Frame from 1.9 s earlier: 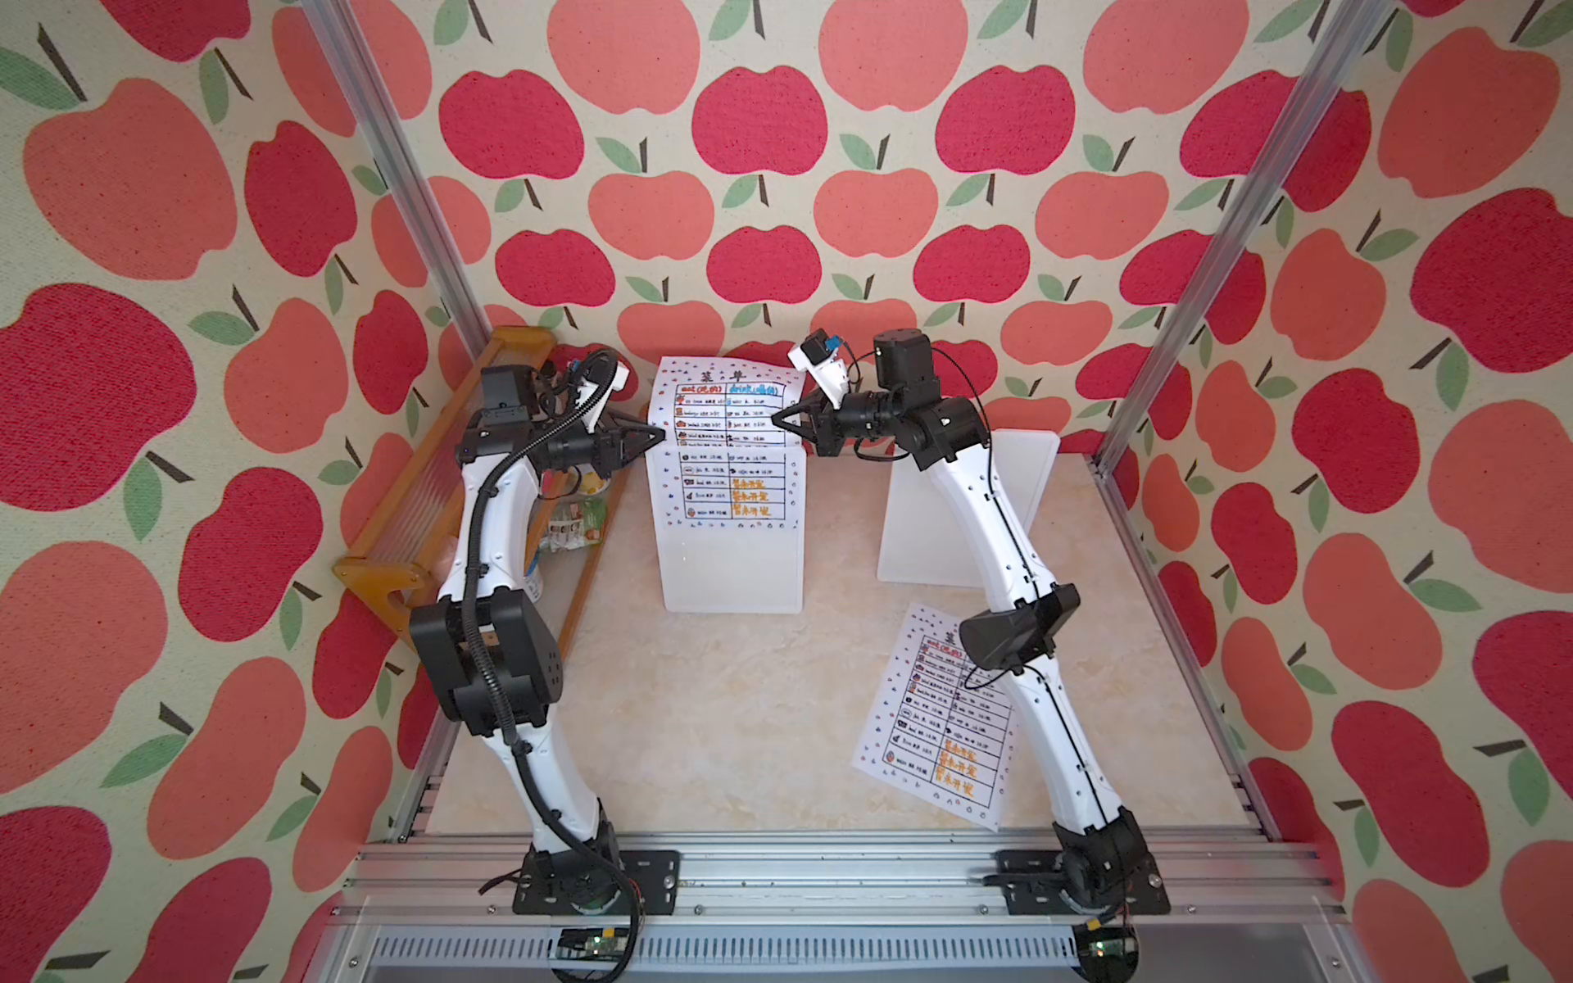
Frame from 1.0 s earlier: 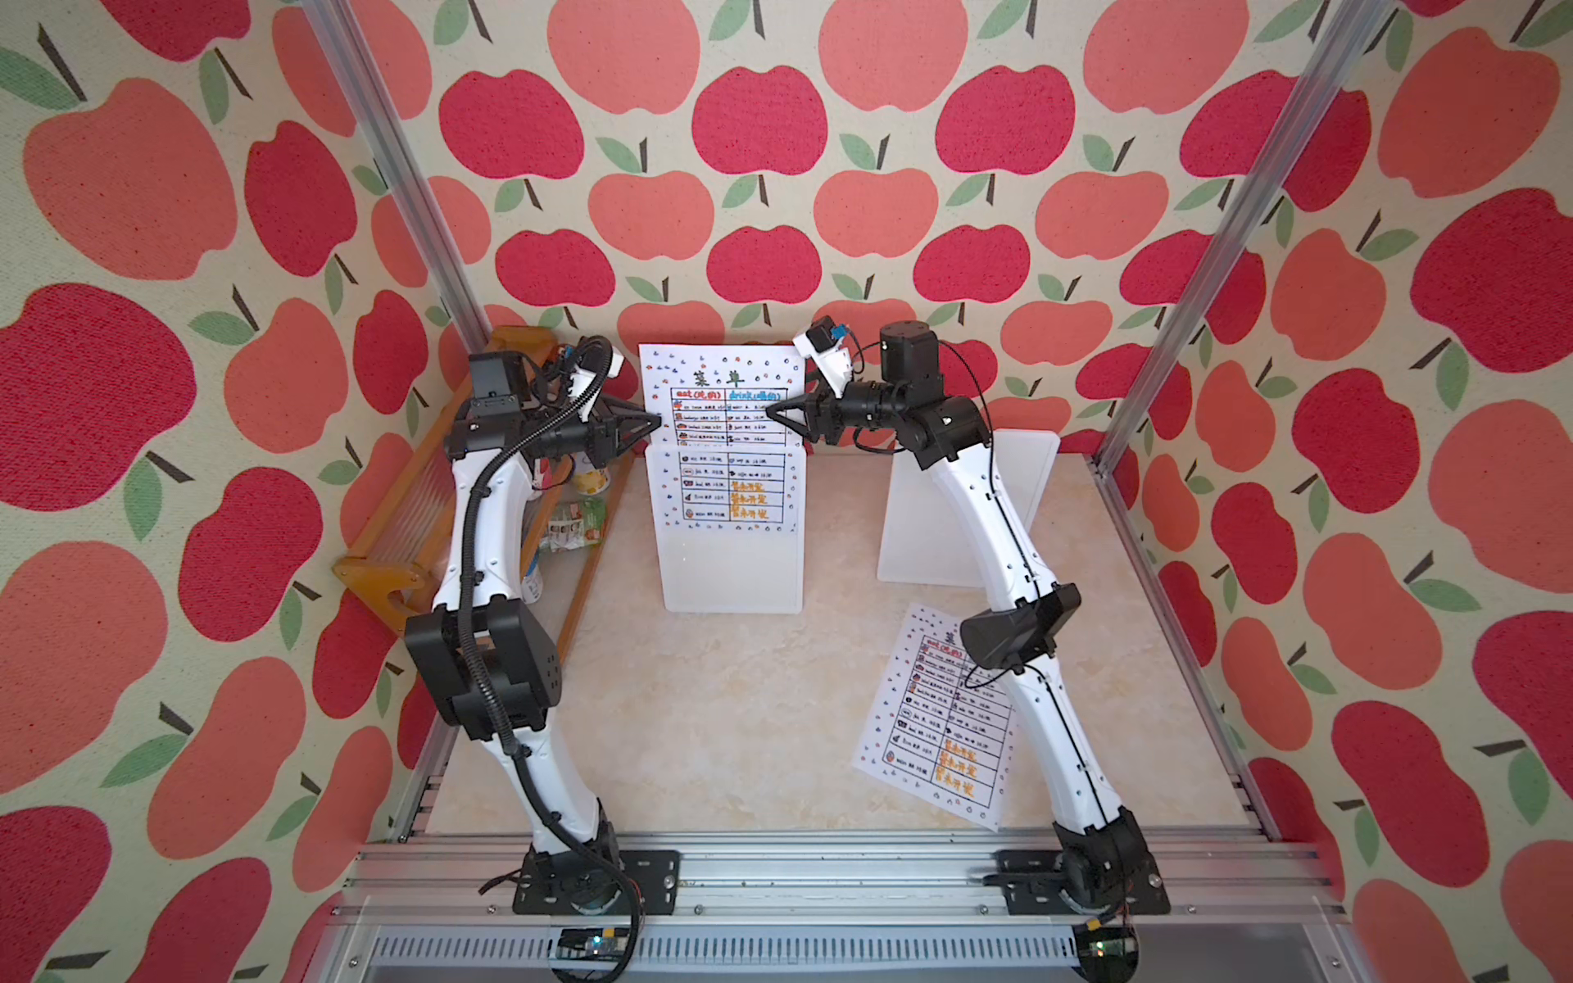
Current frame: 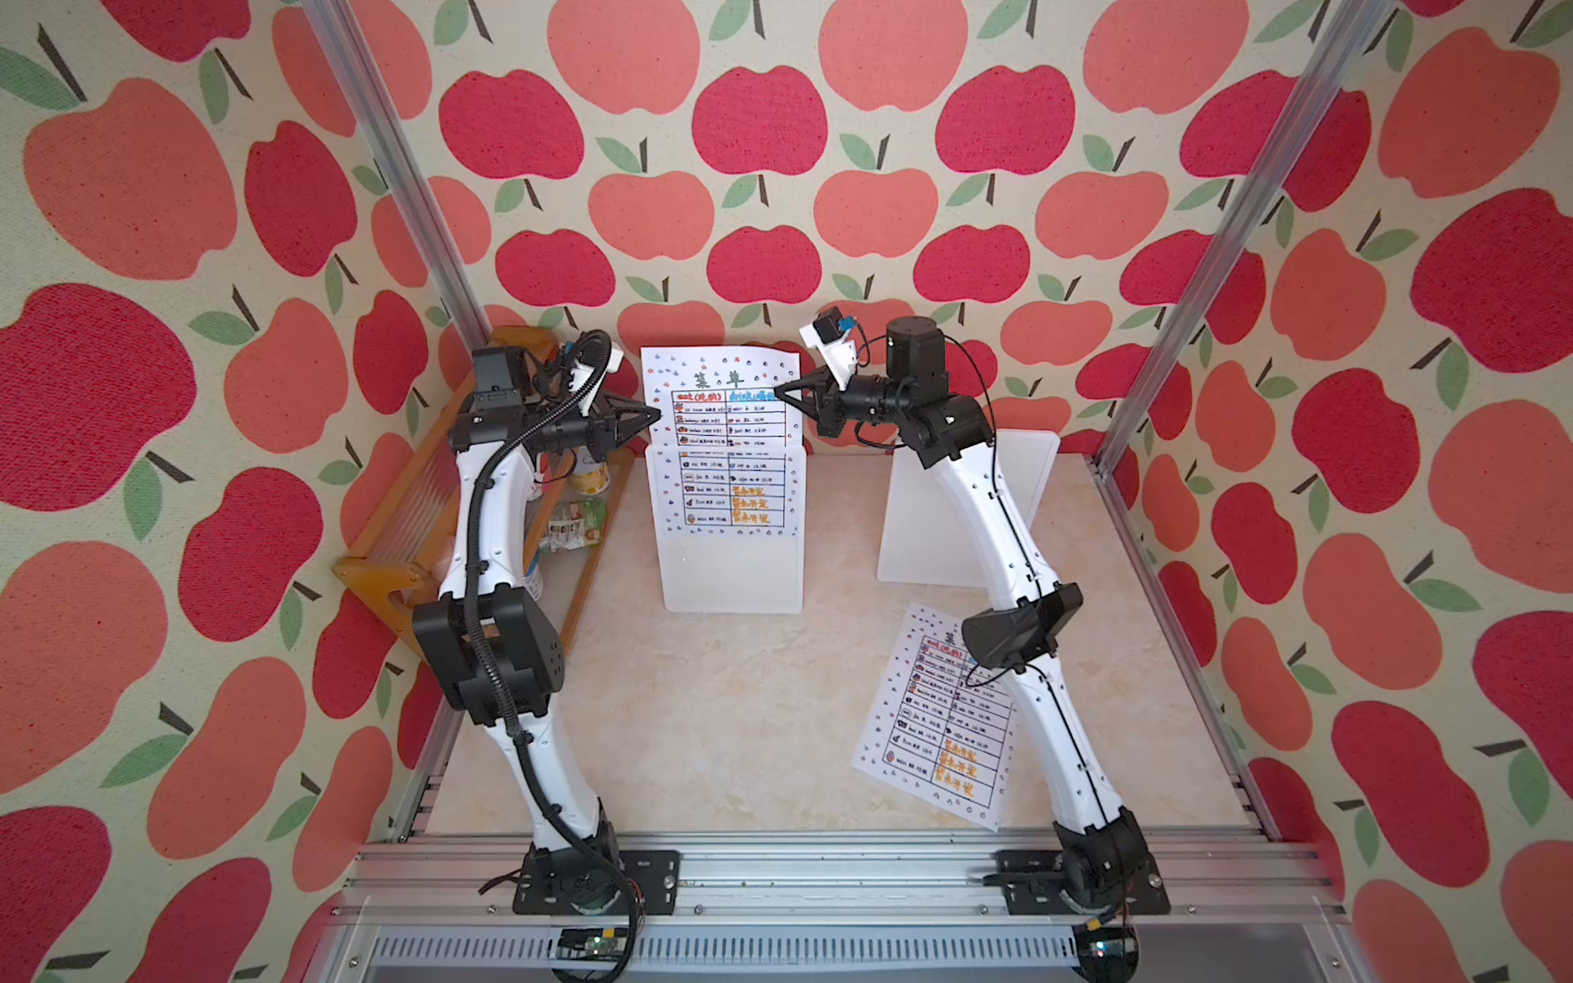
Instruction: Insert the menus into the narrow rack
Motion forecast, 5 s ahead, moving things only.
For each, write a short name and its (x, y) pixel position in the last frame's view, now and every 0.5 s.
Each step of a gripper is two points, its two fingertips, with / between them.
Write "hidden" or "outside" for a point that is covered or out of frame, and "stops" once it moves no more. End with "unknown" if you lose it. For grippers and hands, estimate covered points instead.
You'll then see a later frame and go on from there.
dotted paper menu: (725, 442) (725, 455) (725, 457) (725, 457) (728, 464) (728, 469) stops
robot's right gripper: (775, 391)/(775, 390) (772, 410)/(773, 409) (765, 423)/(772, 412) (765, 409)/(770, 402) (768, 413)/(768, 412) (769, 420)/(769, 420) (768, 431)/(773, 422) (773, 420)/(774, 419) (773, 427)/(774, 426) (770, 438)/(771, 437) (768, 433)/(775, 423)

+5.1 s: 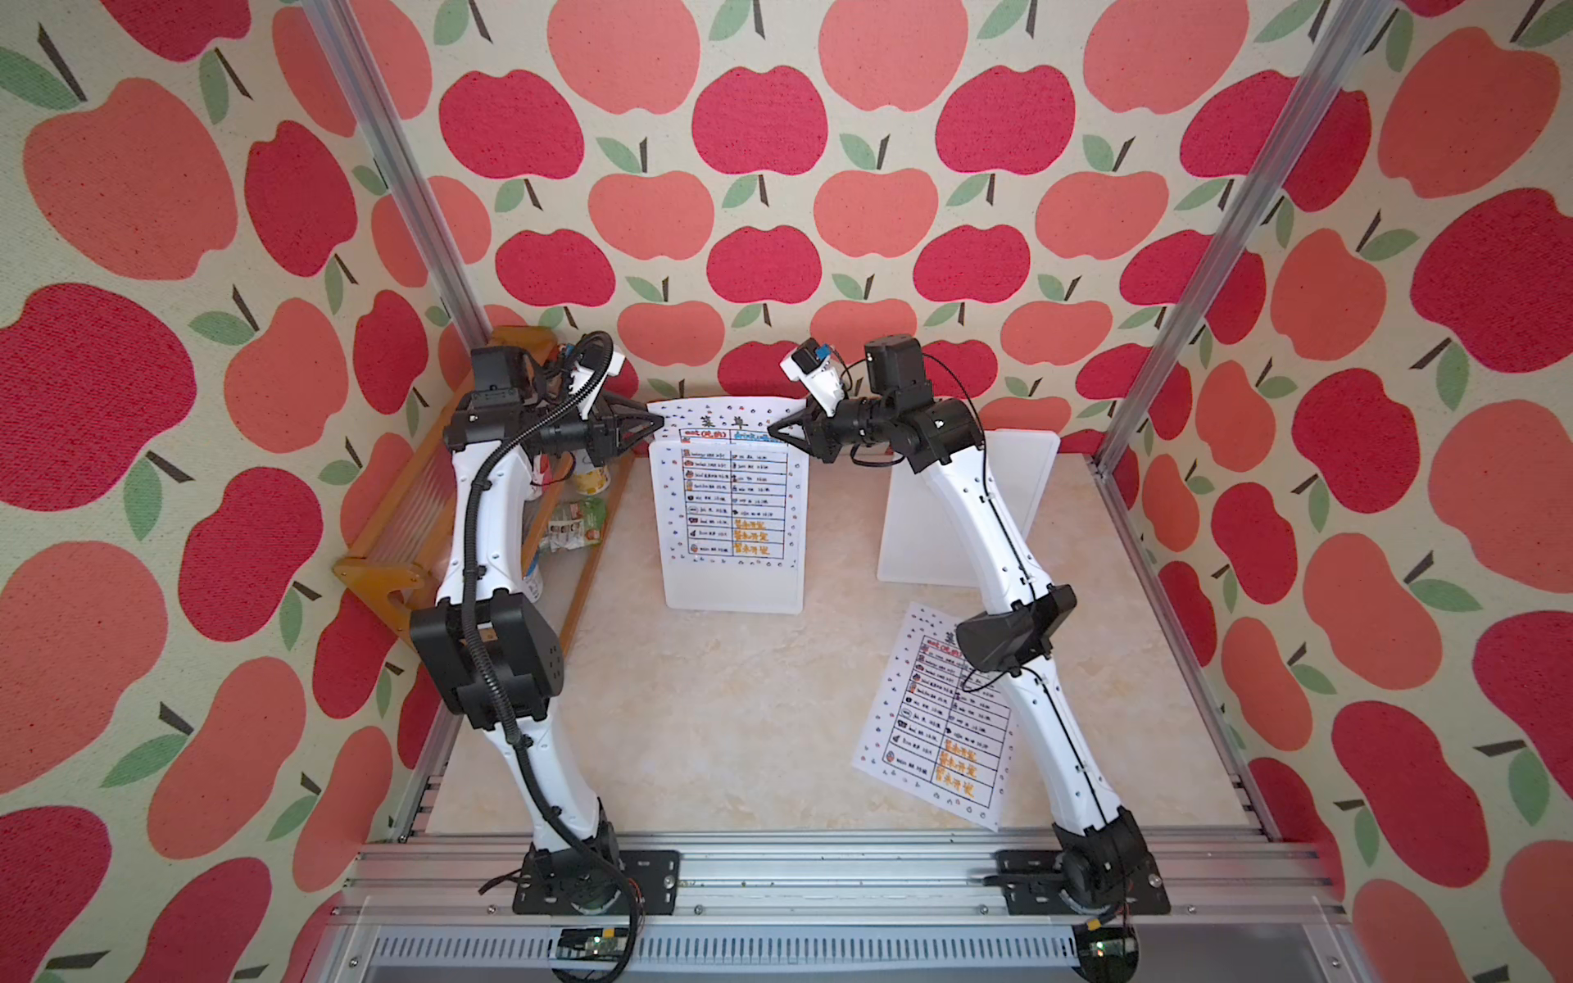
robot's right gripper: (769, 431)/(774, 423) (770, 426)/(771, 425) (771, 430)/(771, 429) (770, 435)/(771, 433) (764, 444)/(787, 418) (753, 410)/(799, 377) (764, 353)/(823, 326) (759, 350)/(820, 324) (757, 373)/(815, 345) (755, 391)/(810, 362) (756, 396)/(811, 367)

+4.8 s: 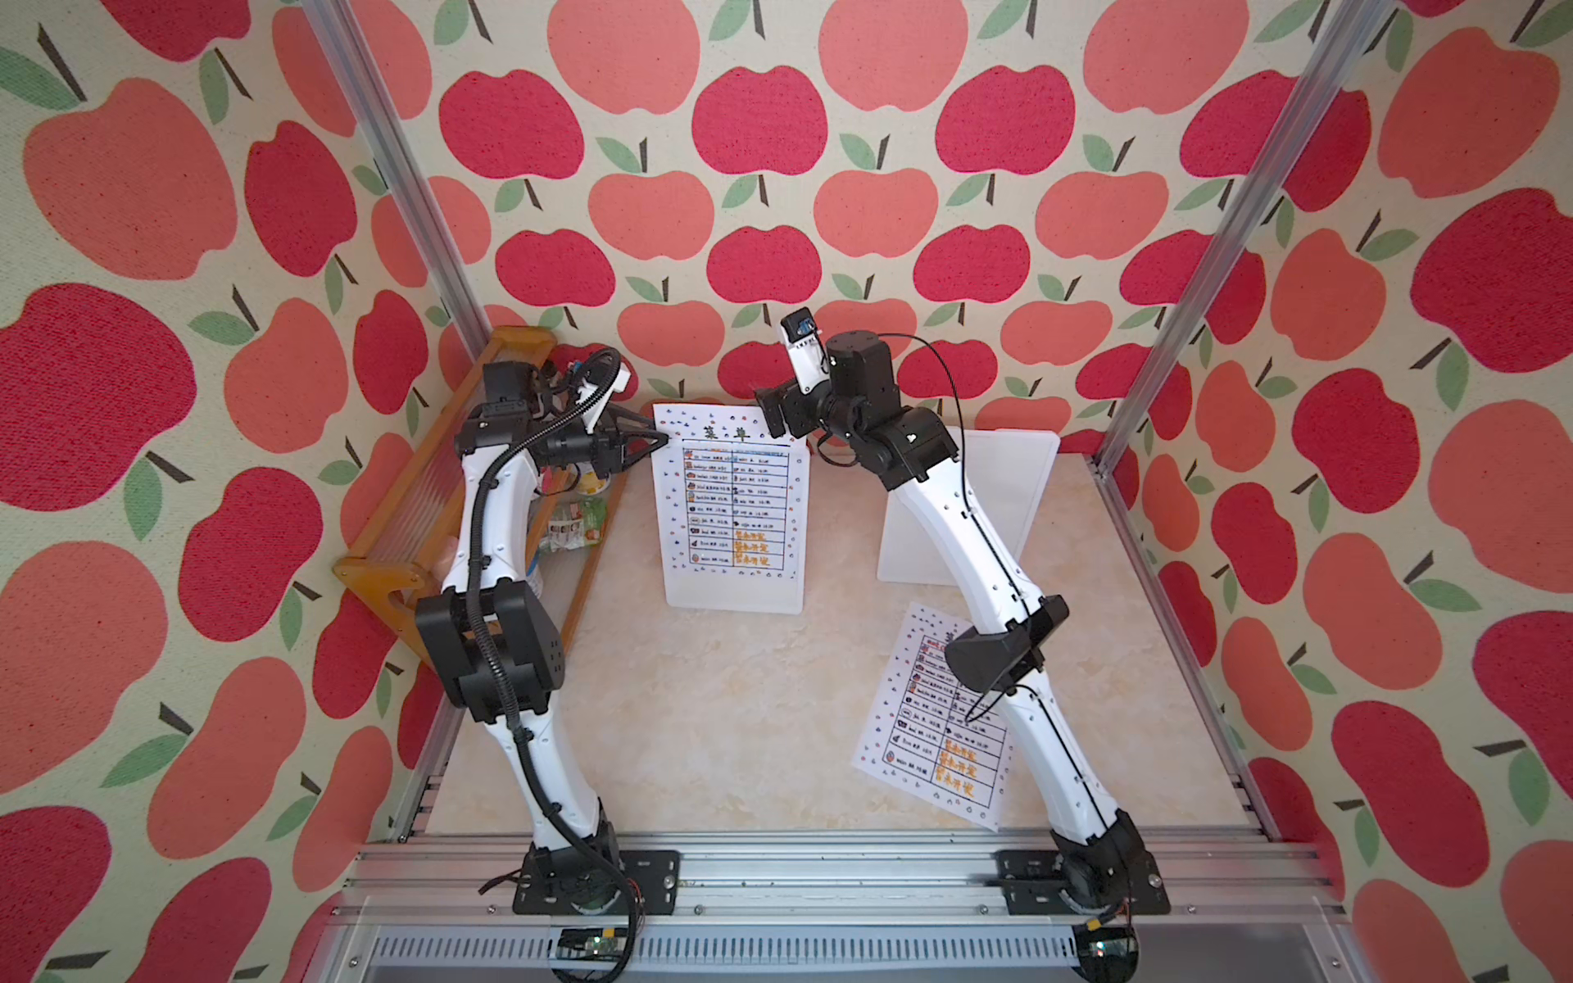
dotted paper menu: (732, 489) (732, 496) (732, 514) stops
robot's left gripper: (658, 425)/(667, 438) (656, 426)/(664, 440) (648, 420)/(665, 445) (647, 415)/(666, 443) (655, 404)/(685, 442) (680, 403)/(709, 443) (689, 369)/(731, 418) (866, 530)/(902, 565) (856, 674)/(898, 701) (869, 695)/(913, 725) (871, 693)/(917, 720)
robot's right gripper: (756, 392)/(812, 364) (752, 406)/(806, 377) (751, 427)/(803, 397) (756, 435)/(807, 405) (754, 435)/(806, 404) (754, 436)/(807, 404) (783, 412)/(841, 379) (997, 526)/(1072, 520) (996, 692)/(1062, 712) (971, 703)/(1029, 727) (953, 690)/(1009, 712)

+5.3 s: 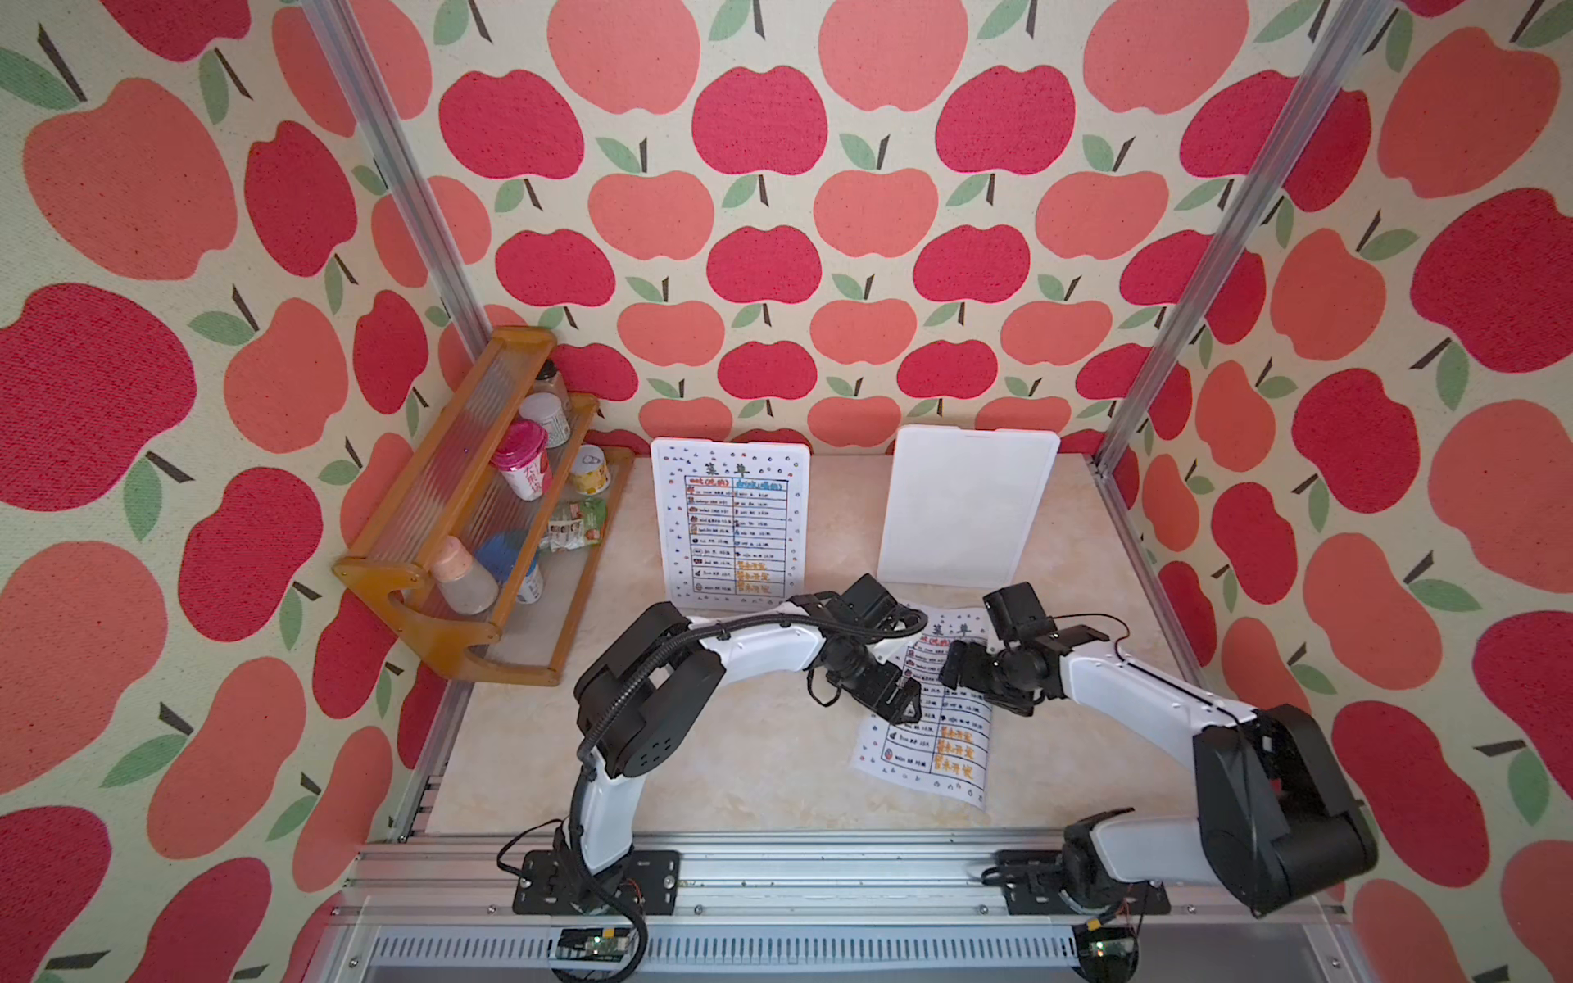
dotted paper menu: (934, 705) (925, 698) (926, 638) (923, 533) (912, 485) (916, 472) (913, 468) (902, 470) (890, 469) (897, 453) (911, 419)
robot's left gripper: (873, 691)/(917, 719) (863, 689)/(908, 717) (826, 613)/(873, 640) (830, 557)/(868, 589) (852, 497)/(869, 543) (873, 483)/(881, 525) (884, 490)/(889, 526) (877, 493)/(880, 524) (871, 495)/(875, 521) (885, 471)/(886, 472) (901, 424)/(901, 425)
robot's right gripper: (941, 678)/(990, 698) (947, 687)/(967, 696) (928, 623)/(940, 626) (914, 506)/(924, 504) (903, 473)/(912, 470) (903, 454)/(910, 451) (905, 452)/(912, 450) (908, 450)/(916, 449) (908, 453)/(917, 451) (914, 443)/(924, 441) (936, 423)/(954, 419)

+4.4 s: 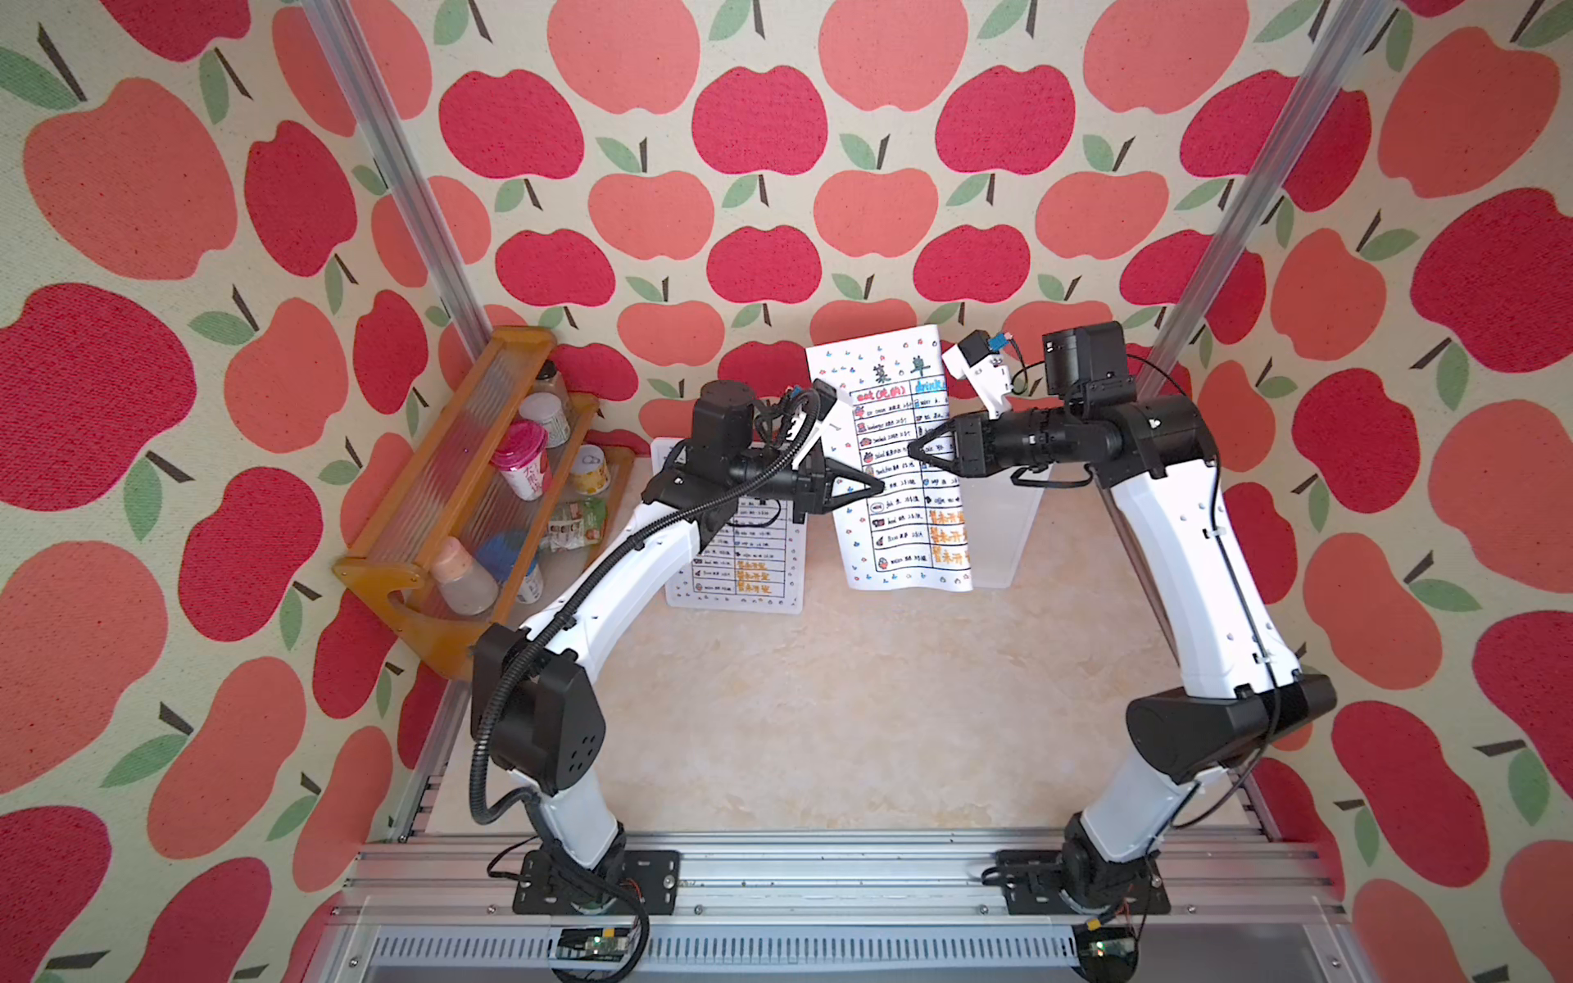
dotted paper menu: (895, 460) (908, 426) (921, 392) (932, 369) (947, 364) (954, 342) (926, 314) (907, 313) (887, 323) (877, 325) (873, 333)
robot's left gripper: (881, 482)/(882, 486) (901, 427)/(902, 428) (901, 412)/(901, 413) (911, 384)/(911, 385) (931, 386)/(931, 387) (928, 378)/(928, 379) (913, 361)/(913, 362) (884, 354)/(884, 356) (866, 374)/(866, 375) (855, 375)/(855, 377) (852, 384)/(852, 385)
robot's right gripper: (910, 450)/(919, 448) (937, 421)/(953, 418) (947, 422)/(967, 418) (955, 428)/(976, 425) (957, 429)/(981, 426) (983, 482)/(1042, 480) (1012, 545)/(1074, 547) (1008, 546)/(1053, 548) (995, 535)/(1029, 528) (969, 542)/(1001, 529) (957, 556)/(988, 538)

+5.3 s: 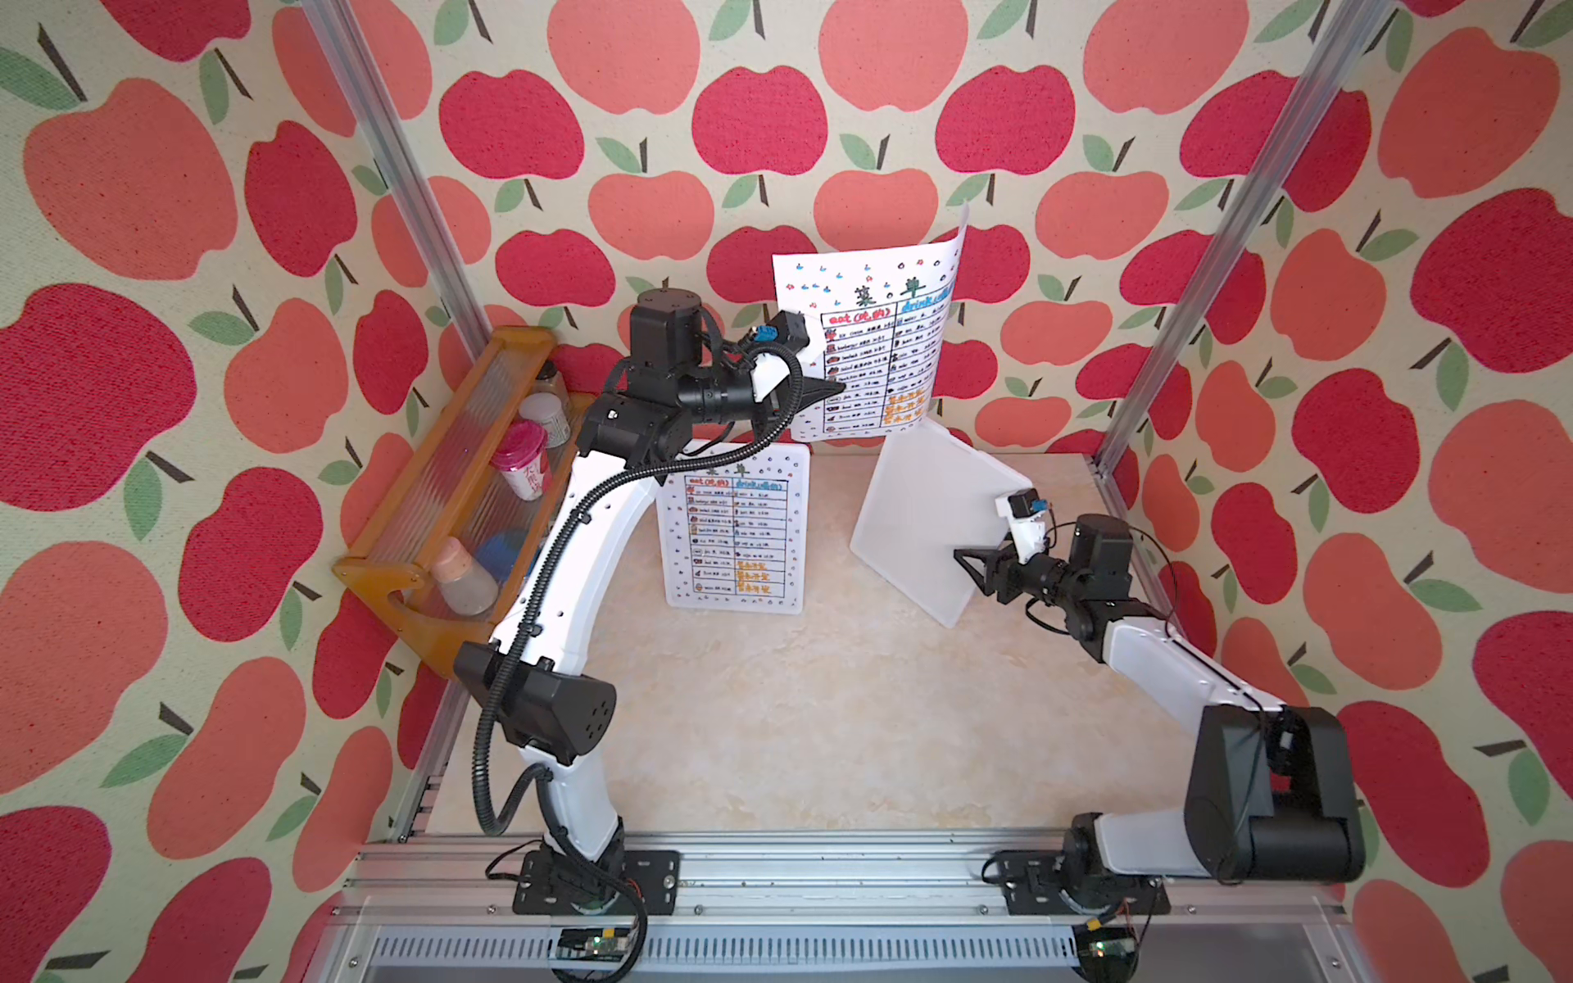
dotted paper menu: (868, 337) (868, 334) (856, 341) (842, 357) (824, 387) (810, 405) (793, 424) (786, 441) (792, 460) (793, 455) (802, 444)
white narrow rack: (936, 519) (917, 538) (906, 549) stops
robot's left gripper: (843, 385)/(843, 386) (843, 382)/(843, 384) (836, 387)/(837, 388) (819, 401)/(819, 402) (787, 429)/(787, 430) (781, 444)/(781, 446) (781, 474)/(781, 475) (761, 479)/(761, 481) (763, 497)/(763, 498) (751, 480)/(751, 482) (759, 465)/(759, 466)
robot's right gripper: (955, 553)/(976, 541) (932, 584)/(948, 572) (925, 621)/(947, 603) (927, 600)/(982, 562) (890, 533)/(941, 477) (876, 499)/(917, 429) (864, 472)/(889, 403) (859, 502)/(870, 433) (861, 506)/(872, 437) (846, 514)/(851, 446) (839, 523)/(840, 502)

